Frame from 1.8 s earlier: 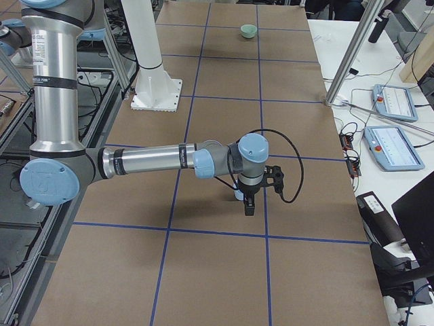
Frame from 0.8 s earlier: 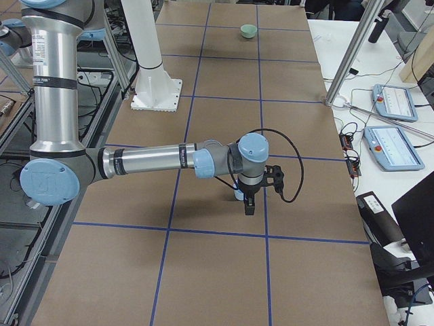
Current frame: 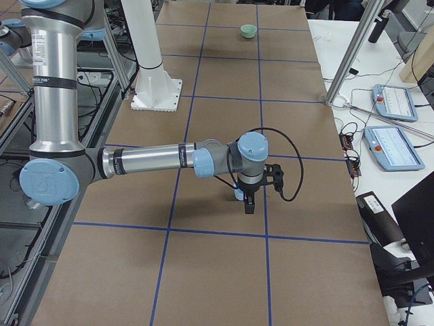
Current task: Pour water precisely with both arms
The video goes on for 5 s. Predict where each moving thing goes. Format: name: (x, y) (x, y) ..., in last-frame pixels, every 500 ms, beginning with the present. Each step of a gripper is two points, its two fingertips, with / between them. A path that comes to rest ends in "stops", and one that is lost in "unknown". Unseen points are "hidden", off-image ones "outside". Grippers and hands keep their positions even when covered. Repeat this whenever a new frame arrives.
light green bowl: (249, 31) (249, 31) (249, 31) (250, 32) (251, 32) (253, 33) (257, 35) (251, 56) (245, 75) (239, 87) (236, 95)
robot's left gripper: (243, 2)/(242, 7) (250, 13)/(249, 19) (250, 21)/(250, 27) (249, 25)/(248, 30) (249, 28)/(248, 30) (251, 31)/(251, 31) (255, 32)/(255, 32) (250, 50)/(250, 50) (241, 73)/(241, 73) (235, 86)/(235, 86) (234, 90)/(234, 90)
robot's right gripper: (246, 189)/(248, 211) (241, 192)/(243, 214) (239, 192)/(242, 214) (240, 191)/(242, 213) (240, 190)/(243, 212) (241, 189)/(244, 211) (242, 187)/(245, 209) (246, 183)/(250, 204) (248, 180)/(253, 200) stops

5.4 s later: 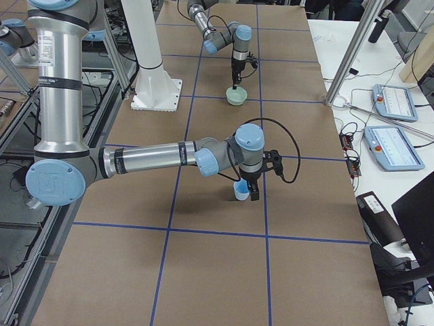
robot's left gripper: (235, 90)/(235, 90) (236, 87)/(237, 89) (237, 75)/(239, 80) (237, 71)/(240, 76) (238, 71)/(241, 75) (239, 70)/(242, 74) (239, 70)/(242, 74) stops
robot's right gripper: (248, 177)/(253, 198) (248, 178)/(253, 198) (243, 178)/(248, 198) (234, 178)/(241, 197) (230, 185)/(239, 203) (231, 180)/(241, 197) (231, 182)/(242, 198) (231, 182)/(242, 198) (236, 180)/(247, 196) stops

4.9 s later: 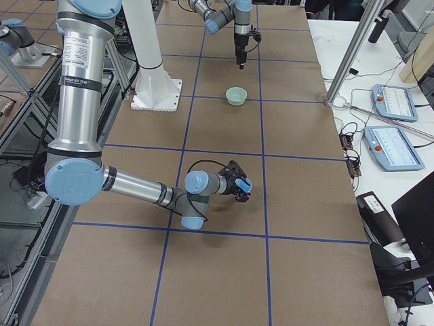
light blue cup: (244, 187) (244, 187) (244, 188) (248, 178) (253, 165) (253, 145) (249, 121) (244, 104) (240, 94) (236, 91) (233, 93)
robot's left gripper: (239, 66)/(242, 71) (239, 66)/(242, 71) (239, 66)/(242, 70) (239, 66)/(242, 70) (240, 64)/(243, 69) (244, 59)/(246, 63) (246, 55)/(248, 59) stops
robot's right gripper: (238, 180)/(249, 194) (238, 180)/(249, 195) (239, 182)/(249, 196) (240, 182)/(249, 194) (247, 169)/(256, 179) (256, 139)/(263, 149) (250, 116)/(256, 122) (239, 92)/(242, 97) (237, 90)/(239, 95) (237, 90)/(240, 93) (233, 93)/(237, 94)

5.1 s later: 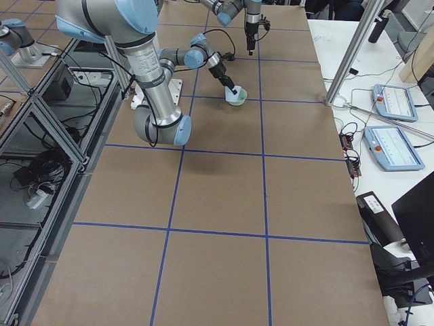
light blue cup: (233, 94) (231, 94) (230, 94) (231, 93) (232, 92) (233, 91) (233, 91) (234, 90) (235, 88) (236, 90) (236, 107)

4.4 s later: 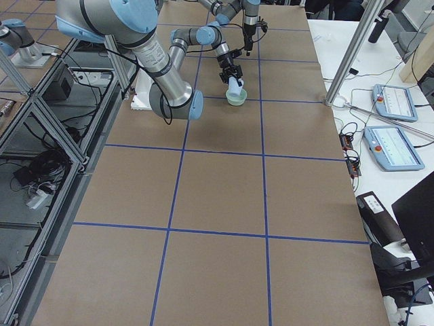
light blue cup: (235, 87) (236, 103) (237, 119) (238, 136) (237, 161) (236, 185) (235, 187) (235, 189) (234, 190) stops
robot's left gripper: (246, 52)/(247, 57) (245, 52)/(247, 57) (245, 52)/(247, 57) (245, 52)/(247, 57) (245, 52)/(247, 57) (245, 52)/(247, 57) (245, 51)/(247, 57) (245, 51)/(247, 56) (245, 51)/(247, 57) (239, 61)/(242, 67) (236, 71)/(238, 77)
robot's right gripper: (232, 90)/(240, 88) (232, 89)/(238, 91) (235, 101)/(239, 107) (237, 130)/(241, 139) (237, 170)/(241, 181) (234, 183)/(238, 195) (232, 181)/(237, 198) (234, 180)/(239, 198) (240, 180)/(245, 200) (255, 175)/(259, 195) (272, 178)/(279, 197)

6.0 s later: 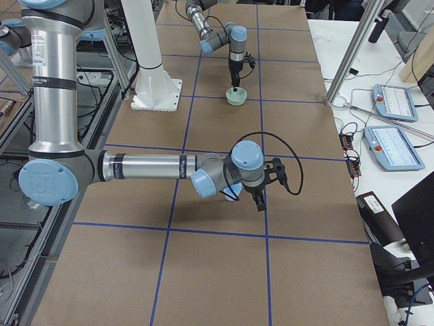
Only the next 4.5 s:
light green bowl: (237, 96) (237, 96) (240, 89) (243, 82) (241, 61) (240, 42) stops
robot's left gripper: (234, 87)/(236, 93) (232, 90)/(234, 94) (236, 88)/(236, 88) (242, 70)/(242, 70) (240, 49)/(240, 49) (239, 38)/(239, 38) (240, 36)/(240, 36) (240, 33)/(240, 35) (247, 14)/(246, 19) outside/(248, 1)
robot's right gripper: (254, 184)/(260, 206) (243, 184)/(249, 205) (242, 184)/(248, 205) (242, 186)/(248, 207) (246, 188)/(251, 210) (248, 187)/(252, 209) (247, 186)/(251, 208) (246, 187)/(250, 209) (249, 190)/(251, 213) (246, 193)/(248, 216)

